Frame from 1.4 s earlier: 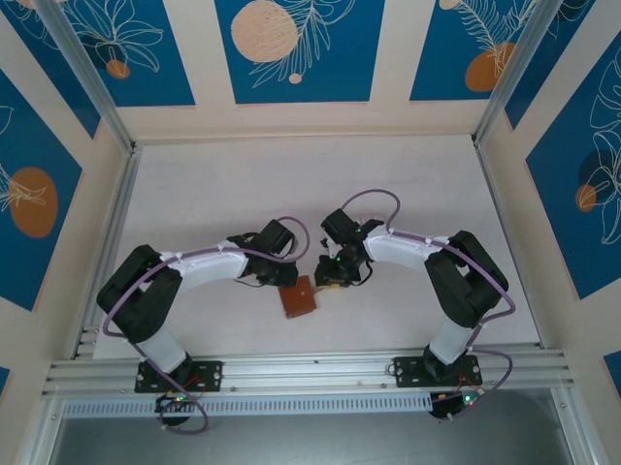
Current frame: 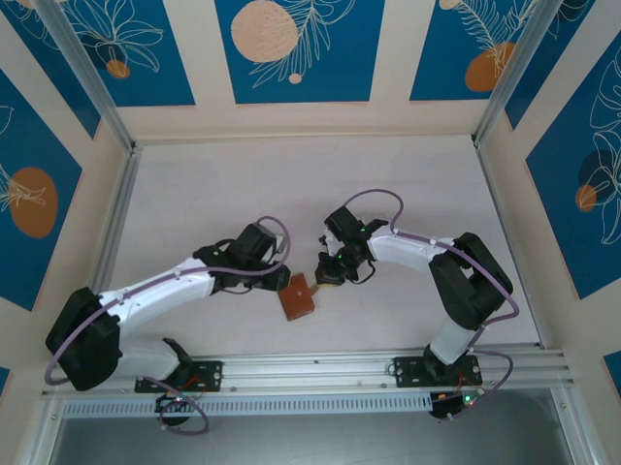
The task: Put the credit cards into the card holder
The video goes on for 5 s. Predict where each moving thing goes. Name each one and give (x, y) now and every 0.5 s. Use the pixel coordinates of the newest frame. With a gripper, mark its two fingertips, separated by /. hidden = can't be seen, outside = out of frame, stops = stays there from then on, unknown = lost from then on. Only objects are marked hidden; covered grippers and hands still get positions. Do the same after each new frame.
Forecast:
robot's left gripper: (281, 278)/(287, 279) (284, 302)/(289, 303) (286, 303)/(291, 304) (286, 303)/(291, 304) (286, 303)/(291, 304) (288, 303)/(292, 303) (288, 303)/(292, 303) (288, 303)/(292, 303) (287, 303)/(292, 304) (287, 303)/(292, 304) (252, 259)/(281, 260)
robot's right gripper: (319, 284)/(319, 284) (317, 284)/(318, 284) (316, 284)/(316, 284) (304, 288)/(305, 288) (301, 292)/(302, 292) (303, 292)/(304, 292) (303, 294)/(304, 294) (302, 295)/(303, 295) (301, 295)/(302, 295) (301, 296)/(302, 296) (291, 247)/(322, 246)

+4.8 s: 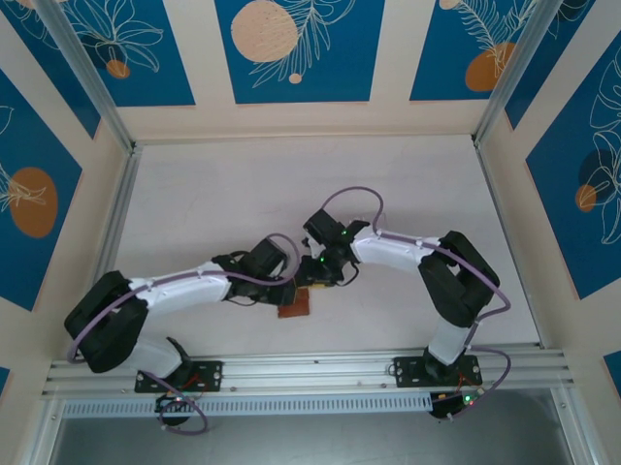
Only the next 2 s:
robot's left gripper: (278, 294)/(291, 296) (191, 235)/(228, 228) (158, 240)/(193, 233) (171, 226)/(205, 222) (186, 219)/(219, 221)
robot's right gripper: (299, 286)/(312, 286) (345, 212)/(381, 215) (399, 226)/(434, 230) (401, 213)/(434, 216) (395, 215)/(427, 216)

